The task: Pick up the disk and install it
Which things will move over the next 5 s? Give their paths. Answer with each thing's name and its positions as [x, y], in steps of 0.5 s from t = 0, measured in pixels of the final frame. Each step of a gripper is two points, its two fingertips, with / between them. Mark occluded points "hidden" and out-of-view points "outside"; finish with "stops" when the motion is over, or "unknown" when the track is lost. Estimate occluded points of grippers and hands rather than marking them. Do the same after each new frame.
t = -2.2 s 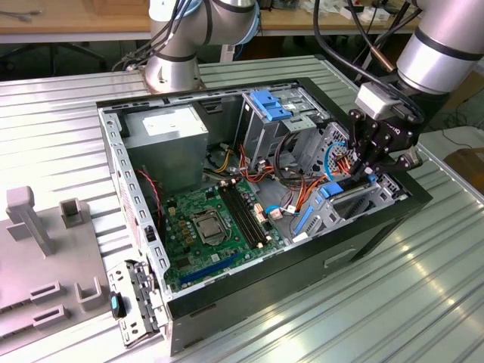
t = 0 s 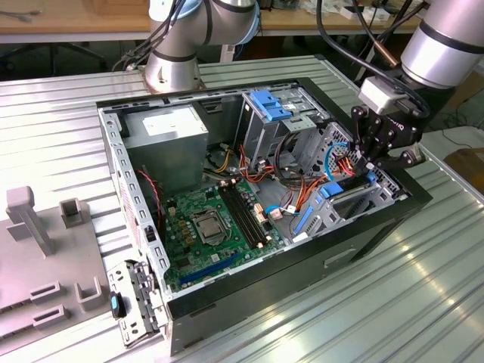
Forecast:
gripper: [362, 170]/[362, 170] [363, 169]/[363, 170] [365, 166]/[365, 166] [368, 162]/[368, 162] [371, 157]/[371, 158] [371, 156]/[371, 156] [372, 151]/[372, 151] [366, 145]/[367, 145] [364, 142]/[364, 142] stops

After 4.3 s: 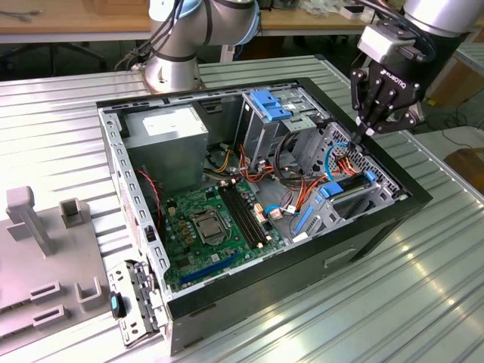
gripper: [362, 140]/[362, 140] [363, 140]/[363, 141] [361, 138]/[361, 139] [359, 138]/[360, 139] [354, 135]/[363, 143] [354, 130]/[366, 140] [352, 128]/[363, 138] [351, 131]/[363, 140] [349, 132]/[361, 142] [350, 135]/[362, 144] [351, 136]/[362, 145]

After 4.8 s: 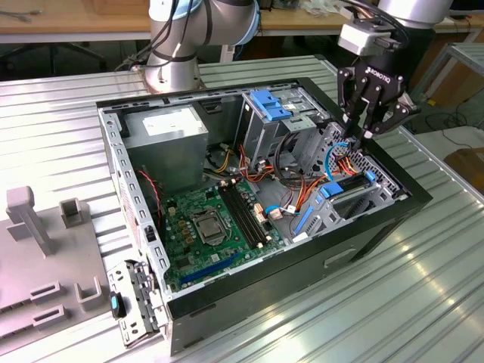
gripper: [351, 136]/[363, 145] [350, 137]/[362, 145] [354, 141]/[359, 145] [357, 145]/[363, 149] [359, 147]/[364, 151] [358, 150]/[363, 154] [358, 156]/[361, 157] [359, 157]/[362, 159] [360, 162]/[363, 164] [358, 166]/[361, 168] [358, 168]/[361, 170]

